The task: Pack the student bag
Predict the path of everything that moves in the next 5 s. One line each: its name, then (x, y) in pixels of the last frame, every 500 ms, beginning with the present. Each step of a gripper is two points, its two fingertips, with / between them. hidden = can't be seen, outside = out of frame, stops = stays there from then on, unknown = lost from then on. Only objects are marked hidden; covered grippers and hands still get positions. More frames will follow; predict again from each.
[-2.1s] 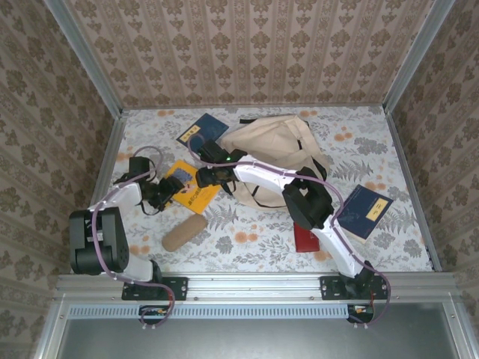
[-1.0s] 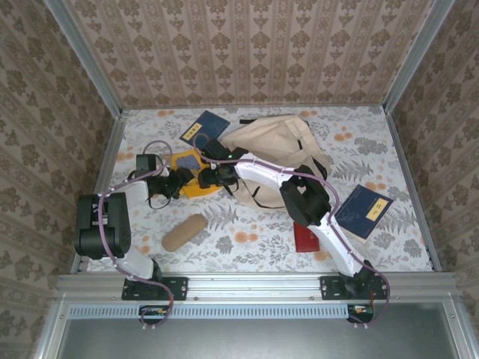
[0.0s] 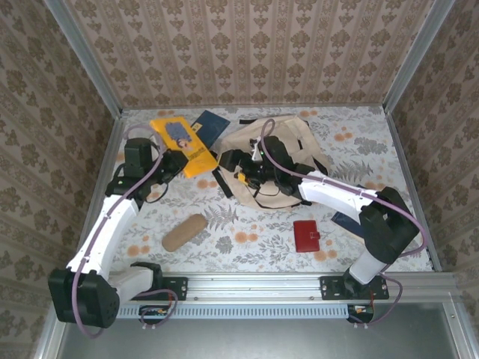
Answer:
yellow book: (185, 146) (211, 125) (212, 123) (220, 128) (233, 135) (300, 150) (356, 179) (358, 186) (358, 186) (347, 182) (322, 174)
robot's left gripper: (184, 160)/(186, 158) (215, 138)/(216, 136) (215, 135)/(216, 133) (217, 136)/(218, 134) (215, 152)/(222, 137) (240, 166)/(260, 164) (285, 182)/(296, 190) (295, 193)/(303, 202) (296, 195)/(300, 200) (296, 179)/(296, 179) (288, 142)/(288, 142)
robot's right gripper: (219, 163)/(235, 176) (226, 143)/(231, 162) (233, 132)/(234, 145) (235, 132)/(235, 141) (249, 137)/(250, 140) (314, 151)/(317, 153) (360, 178)/(363, 181) (364, 185)/(367, 188) (364, 186)/(367, 189) (365, 187)/(368, 190) (332, 177)/(334, 179)

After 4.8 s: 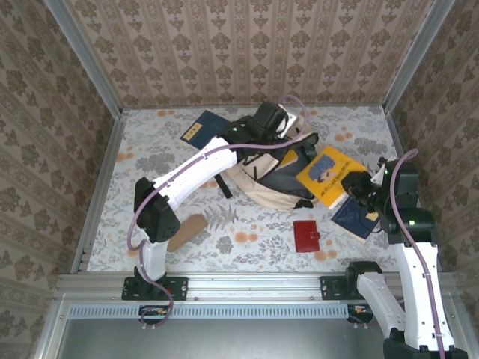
yellow book: (331, 177) (308, 171) (286, 159) (277, 156) (274, 154) hidden hidden hidden hidden hidden hidden
teal-blue book with yellow label: (204, 131) (204, 131) (204, 131) (204, 131) (204, 131) (204, 131) (204, 131) (204, 131) (198, 145) (191, 174) (194, 184)
robot's left gripper: (285, 145)/(285, 145) (291, 142)/(291, 142) (290, 139)/(290, 139) (288, 139)/(288, 139) (278, 134)/(278, 134) (236, 137)/(254, 135) (197, 141)/(212, 135) (197, 141)/(211, 134) (188, 157)/(202, 150) (180, 194)/(194, 186) (206, 196)/(220, 190)
robot's right gripper: (344, 178)/(347, 181) (322, 171)/(323, 174) (294, 161)/(295, 164) (281, 148)/(282, 151) (291, 151)/(297, 167) (331, 170)/(343, 191) (318, 171)/(337, 191) (313, 172)/(332, 191) (313, 171)/(331, 190) (307, 171)/(325, 189) (291, 177)/(311, 192)

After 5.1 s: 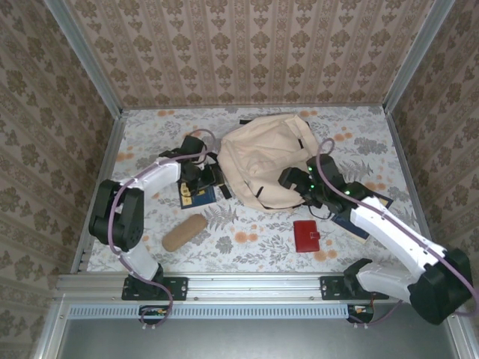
teal-blue book with yellow label: (195, 185) (195, 185) (196, 185) (196, 184) (195, 182) (190, 182) (186, 181) (190, 173) (212, 154) (234, 136) (237, 132)
robot's left gripper: (206, 190)/(220, 184) (175, 189)/(184, 183) (180, 199)/(186, 195) (181, 199)/(186, 195) (180, 198)/(185, 193) (174, 198)/(180, 193) (175, 201)/(181, 195) (174, 207)/(183, 198) (175, 177)/(191, 162) (215, 149)/(223, 137) (221, 129)/(222, 124)
robot's right gripper: (283, 179)/(304, 192) (221, 188)/(236, 189) (206, 195)/(218, 196) (205, 199)/(218, 199) (205, 192)/(215, 195) (201, 193)/(209, 197) (187, 191)/(193, 194) (200, 193)/(202, 194) (221, 173)/(222, 173) (245, 156)/(246, 157) (252, 151)/(253, 152)

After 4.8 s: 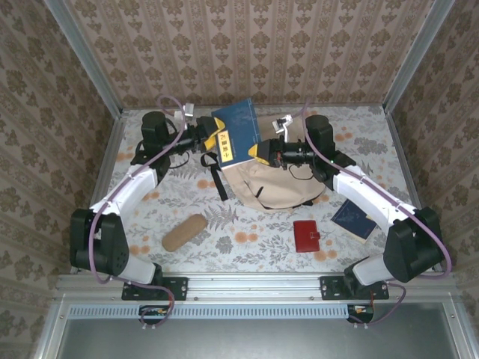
teal-blue book with yellow label: (237, 132) (238, 132) (238, 132) (239, 132) (241, 130) (275, 141) (338, 160) (350, 172) (354, 178) (348, 177) (319, 177)
robot's left gripper: (221, 135)/(223, 125) (225, 130)/(227, 123) (226, 129)/(227, 125) (230, 128)/(230, 127) (227, 127)/(227, 126) (223, 153)/(234, 142) (261, 174)/(278, 177) (289, 192)/(303, 201) (294, 199)/(298, 201) (289, 180)/(289, 180) (275, 138)/(275, 138)
robot's right gripper: (250, 153)/(250, 154) (252, 151)/(252, 153) (251, 152)/(252, 153) (252, 145)/(257, 155) (250, 140)/(251, 145) (278, 149)/(279, 151) (337, 167)/(338, 168) (352, 182)/(354, 183) (352, 185)/(354, 187) (354, 185)/(356, 187) (325, 184)/(326, 186)

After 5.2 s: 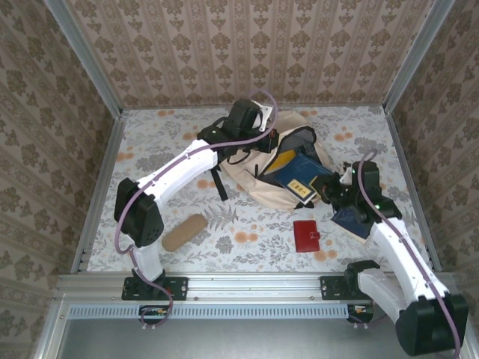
yellow book: (274, 154) (274, 154) (272, 155) (269, 156) (261, 158) (256, 159) hidden hidden hidden hidden hidden
teal-blue book with yellow label: (303, 178) (287, 156) (275, 153) (272, 153) (261, 156) (255, 157) hidden hidden hidden hidden hidden
navy book with yellow label: (362, 213) (362, 213) (362, 213) (362, 213) (362, 213) (362, 213) (362, 213) (362, 213) (339, 203) (316, 194) (303, 187)
beige backpack: (274, 161) (274, 159) (274, 159) (270, 158) (258, 161) (248, 162) (244, 159) (239, 156) stops
robot's left gripper: (277, 139)/(277, 139) (274, 141)/(274, 141) (268, 141)/(268, 141) (253, 134)/(253, 134) (227, 135)/(227, 135) (216, 142)/(216, 142) (204, 155)/(219, 155) (197, 158)/(224, 156) (201, 160)/(227, 159) (215, 167)/(240, 167) (249, 176)/(268, 178)
robot's right gripper: (311, 183)/(312, 185) (289, 162)/(290, 163) (271, 149)/(275, 158) (286, 164)/(296, 177) (303, 179)/(317, 189) (272, 172)/(279, 177) (283, 169)/(300, 178) (339, 188)/(361, 205) (334, 196)/(356, 212) (301, 178)/(321, 189) (292, 174)/(312, 184)

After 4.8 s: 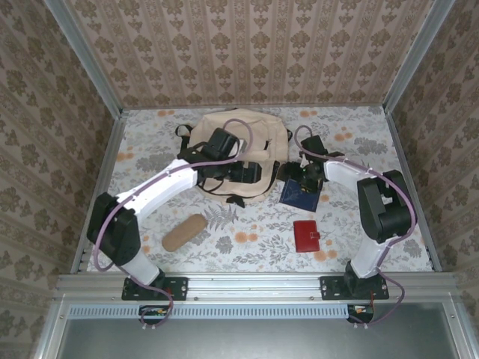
navy book with yellow label: (302, 188) (303, 186) (303, 187) (302, 187) (302, 185) (303, 184) (287, 183) (254, 184) (256, 186) (261, 189) (266, 190)
robot's left gripper: (233, 173)/(257, 175) (269, 181)/(283, 183) (275, 189)/(288, 191) (280, 195)/(287, 196) (280, 195)/(286, 195) (276, 184)/(291, 183) (245, 158)/(262, 148) (230, 173)/(241, 157) (228, 181)/(240, 169) (243, 189)/(255, 181) (247, 188)/(256, 183)
robot's right gripper: (281, 178)/(301, 187) (310, 184)/(327, 194) (310, 197)/(322, 204) (309, 197)/(317, 203) (311, 193)/(316, 195) (315, 188)/(315, 188) (289, 162)/(289, 162) (259, 175)/(259, 175) (266, 187)/(266, 187) (282, 198)/(283, 198) (282, 199)/(283, 199)

